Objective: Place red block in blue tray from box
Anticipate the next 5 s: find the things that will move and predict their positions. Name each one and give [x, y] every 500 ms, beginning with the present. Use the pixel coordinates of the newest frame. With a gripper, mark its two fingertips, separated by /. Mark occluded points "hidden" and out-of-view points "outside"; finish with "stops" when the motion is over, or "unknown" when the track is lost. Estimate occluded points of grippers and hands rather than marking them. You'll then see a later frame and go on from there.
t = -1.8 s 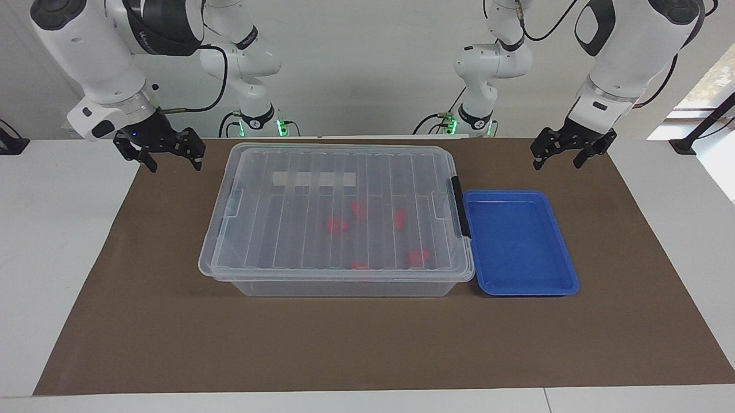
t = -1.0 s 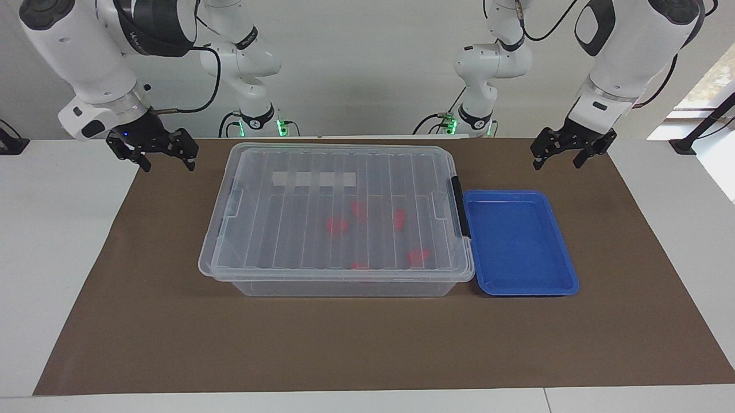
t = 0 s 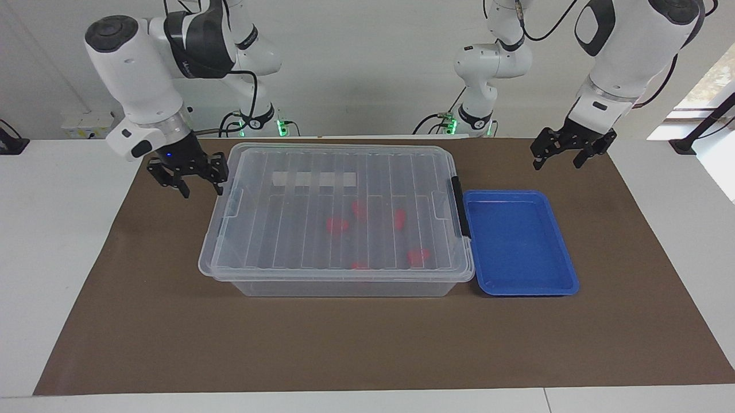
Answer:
clear plastic box lid: [338, 211] [338, 211] [338, 211] [338, 211] [334, 211] [323, 211] [311, 211] [300, 210] [285, 209] [271, 209] [262, 209]
robot's left gripper: [540, 166]/[578, 164] [540, 166]/[578, 164] [540, 166]/[577, 163] [540, 166]/[577, 163] [542, 166]/[578, 163] [541, 166]/[578, 163] [541, 166]/[578, 164] [541, 166]/[578, 164] [541, 166]/[578, 164] [536, 170]/[574, 168] [489, 175]/[526, 173]
robot's right gripper: [200, 202]/[229, 200] [209, 212]/[242, 209] [203, 207]/[240, 204] [196, 206]/[232, 204] [185, 205]/[221, 204] [172, 204]/[208, 203] [165, 204]/[201, 203] [150, 205]/[187, 202] [139, 204]/[175, 200] [127, 203]/[164, 199] [117, 202]/[155, 197]

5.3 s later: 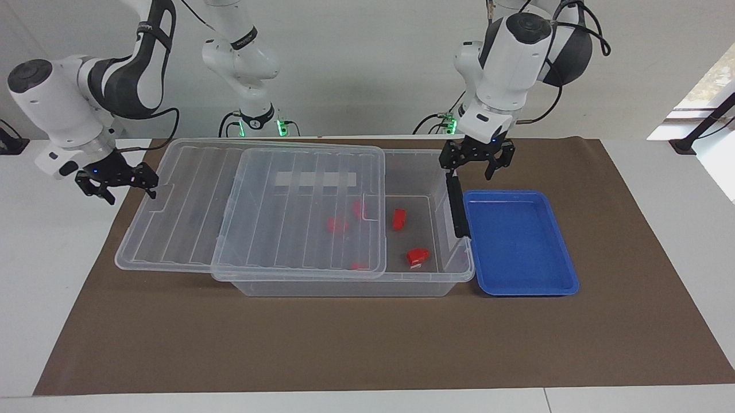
red block: [399, 219] [399, 219] [399, 219] [399, 219] [399, 219] [397, 218] [416, 204] [459, 194] [518, 211] [530, 233] [521, 241]
robot's left gripper: [451, 179]/[487, 178] [411, 186]/[445, 185] [398, 206]/[429, 203] [390, 214]/[420, 212] [386, 220]/[414, 219] [391, 219]/[401, 219] [406, 203]/[417, 203] [450, 193]/[462, 192] [513, 207]/[525, 206] [526, 231]/[537, 230] [513, 239]/[524, 239]
robot's right gripper: [113, 201]/[151, 196] [109, 200]/[147, 195] [107, 199]/[146, 194] [102, 198]/[142, 193] [136, 170]/[178, 165] [147, 155]/[188, 152] [157, 159]/[198, 155] [150, 156]/[192, 152] [148, 156]/[190, 153] [147, 157]/[189, 154] [142, 161]/[185, 158]

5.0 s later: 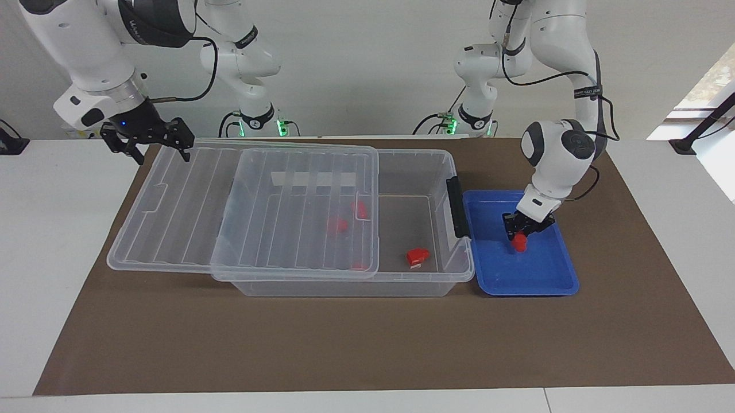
clear plastic box lid: [249, 209] [249, 209] [249, 209] [250, 209] [253, 209] [281, 209] [305, 210] [318, 210] [329, 210] [334, 210] [338, 210]
robot's left gripper: [513, 239]/[524, 239] [504, 235]/[535, 235] [526, 212]/[561, 211] [552, 178]/[590, 177] [557, 173]/[594, 171] [555, 170]/[592, 168] stops
robot's right gripper: [142, 161]/[185, 158] [117, 174]/[137, 173] [109, 188]/[110, 188] [127, 206]/[127, 206] [135, 207]/[136, 207] [165, 211]/[166, 211] [184, 211]/[184, 211] [199, 211]/[199, 211] [207, 210]/[208, 210] [215, 209]/[215, 209] [214, 206]/[214, 206]

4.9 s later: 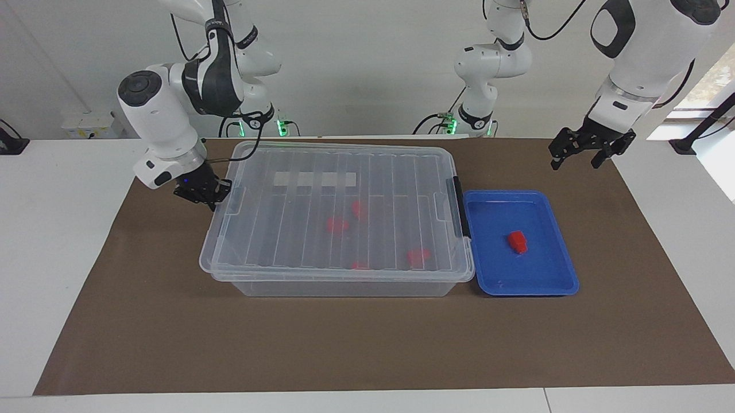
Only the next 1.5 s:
robot's right gripper: [216, 209]/[216, 209] [194, 178]/[194, 178] [172, 163]/[197, 163] [162, 165]/[203, 165]

